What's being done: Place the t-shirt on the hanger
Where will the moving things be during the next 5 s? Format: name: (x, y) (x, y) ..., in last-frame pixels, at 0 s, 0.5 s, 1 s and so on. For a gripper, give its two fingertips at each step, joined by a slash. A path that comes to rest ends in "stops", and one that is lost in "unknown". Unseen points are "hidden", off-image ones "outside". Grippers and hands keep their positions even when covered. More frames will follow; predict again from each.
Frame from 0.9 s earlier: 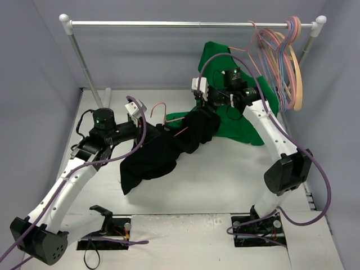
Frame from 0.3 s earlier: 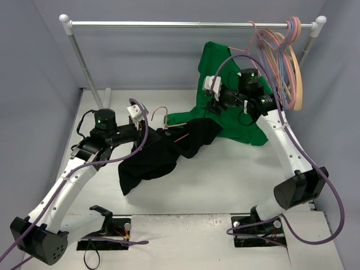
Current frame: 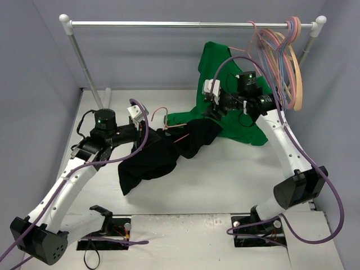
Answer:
black t-shirt: (166, 150) (164, 150) (161, 151) (159, 151) (158, 143) (172, 134) (190, 88) (189, 97) (195, 97) (190, 68) (188, 103)
pink wire hanger: (169, 132) (170, 129) (170, 129) (170, 127) (169, 116) (173, 99) (181, 39) (183, 48) (190, 48) (202, 7) (194, 44)
robot's left gripper: (161, 136)/(162, 136) (162, 133)/(162, 134) (164, 132)/(164, 133) (165, 131)/(165, 131) (153, 123)/(155, 125) (116, 100)/(130, 104) (101, 91)/(117, 93) (102, 96)/(118, 97) (103, 101)/(119, 102) stops
robot's right gripper: (201, 113)/(203, 103) (196, 123)/(196, 118) (191, 127)/(191, 124) (189, 127)/(189, 127) (193, 120)/(193, 119) (203, 109)/(203, 108) (219, 54)/(220, 53) (219, 67)/(220, 66) (220, 63)/(221, 62) (247, 25)/(248, 24) (224, 57)/(225, 56)

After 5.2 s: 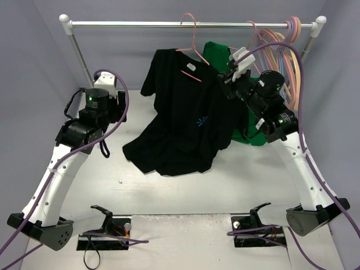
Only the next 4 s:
black t-shirt: (188, 117) (195, 118) (199, 117) (202, 119) (202, 118) stops
pink wire hanger: (191, 59) (219, 54) (228, 57) (229, 61) (224, 61) stops
robot's left gripper: (107, 107)/(122, 108) (110, 110)/(125, 111) (112, 110)/(126, 111) (114, 111)/(128, 112) (114, 111)/(129, 112) (102, 118)/(121, 118) (88, 136)/(107, 136) (94, 138)/(113, 138) (98, 138)/(116, 137)
robot's right gripper: (218, 74)/(219, 74) (235, 68)/(236, 68) (246, 76)/(247, 76) (240, 82)/(240, 82) (227, 81)/(238, 78) (243, 91)/(269, 84) (264, 132)/(291, 130) (270, 139)/(298, 140) (266, 142)/(293, 141)

